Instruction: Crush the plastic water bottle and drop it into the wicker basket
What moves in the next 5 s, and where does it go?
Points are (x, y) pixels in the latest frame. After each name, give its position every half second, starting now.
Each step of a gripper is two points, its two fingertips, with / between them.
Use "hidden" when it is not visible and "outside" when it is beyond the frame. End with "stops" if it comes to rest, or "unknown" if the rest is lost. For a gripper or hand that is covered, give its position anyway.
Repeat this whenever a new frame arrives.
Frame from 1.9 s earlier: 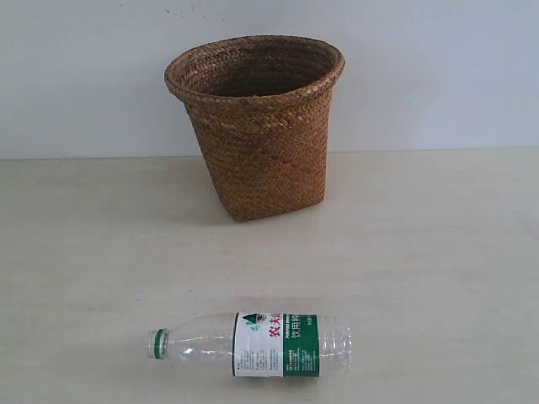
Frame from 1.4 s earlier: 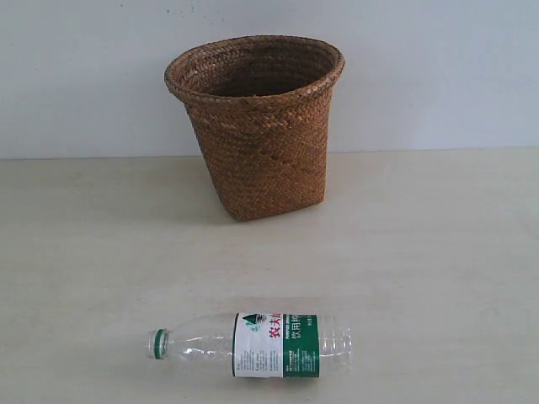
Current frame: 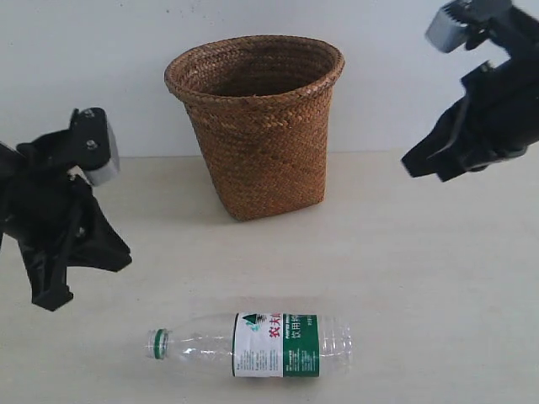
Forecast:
clear plastic water bottle with green label: (252, 345) (252, 345) (252, 345) (252, 345) (252, 343) (253, 339) (253, 339) (251, 347) (252, 338) (252, 338) (248, 328)
robot's left gripper: (123, 255)/(123, 259) (153, 294)/(135, 351) (174, 311)/(154, 377) (177, 324)/(160, 379) (173, 341)/(164, 370) (172, 342)/(165, 371) (172, 342)/(165, 371) (170, 343)/(165, 372) (169, 344)/(163, 373) (169, 344)/(163, 373) (169, 336)/(164, 365)
robot's right gripper: (408, 168)/(408, 168) (316, 264)/(316, 264) (308, 292)/(308, 291) (308, 289)/(308, 289) (307, 287)/(307, 287) (287, 298)/(287, 298) (274, 324)/(275, 324) (270, 352)/(270, 352) (209, 301)/(209, 301) (223, 336)/(223, 336) (216, 347)/(216, 347)

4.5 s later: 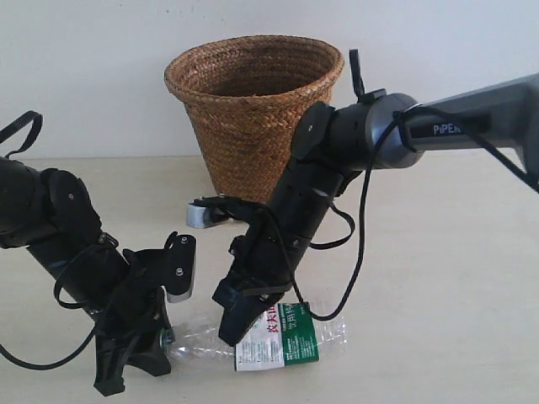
clear plastic water bottle with green label: (252, 338) (248, 328) (252, 329) (248, 342) (247, 337) (247, 339) (248, 344) (249, 349) (250, 335) (246, 308) (242, 323)
robot's left gripper: (169, 344)/(163, 373) (169, 336)/(164, 365) (171, 338)/(167, 366) (163, 347)/(155, 376) (163, 344)/(156, 373) (165, 342)/(159, 371) (163, 351)/(156, 380) (163, 353)/(156, 382) (164, 349)/(159, 378) (170, 300)/(167, 328) (164, 317)/(159, 345)
robot's right gripper: (223, 336)/(223, 336) (216, 347)/(216, 347) (238, 317)/(238, 317) (213, 314)/(213, 314) (211, 350)/(211, 350) (223, 341)/(223, 341) (244, 305)/(244, 305) (243, 330)/(243, 330) (257, 302)/(257, 302) (251, 268)/(251, 268) (243, 318)/(243, 318)

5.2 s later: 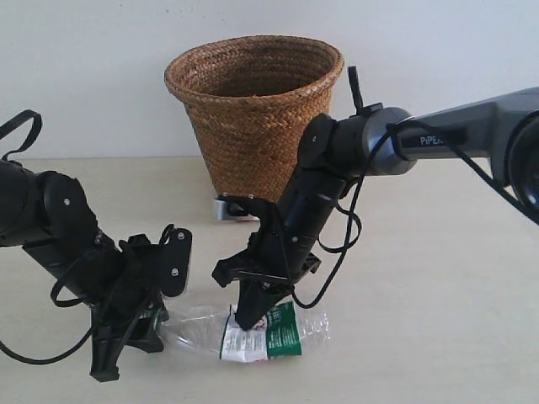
clear plastic water bottle with green label: (240, 332) (242, 338) (255, 315) (272, 282) (287, 56) (266, 94) hidden hidden hidden hidden hidden
robot's left gripper: (163, 320)/(157, 348) (164, 323)/(159, 350) (165, 321)/(163, 348) (181, 287)/(178, 313) (197, 36)/(209, 61) (204, 18)/(227, 51) (165, 109)/(167, 112) (30, 133)/(34, 135) outside outside outside
robot's right gripper: (243, 334)/(243, 334) (245, 339)/(245, 339) (283, 263)/(283, 263) (438, 228)/(438, 228) (464, 239)/(464, 239) (458, 234)/(458, 234) (481, 211)/(481, 211) outside outside outside outside

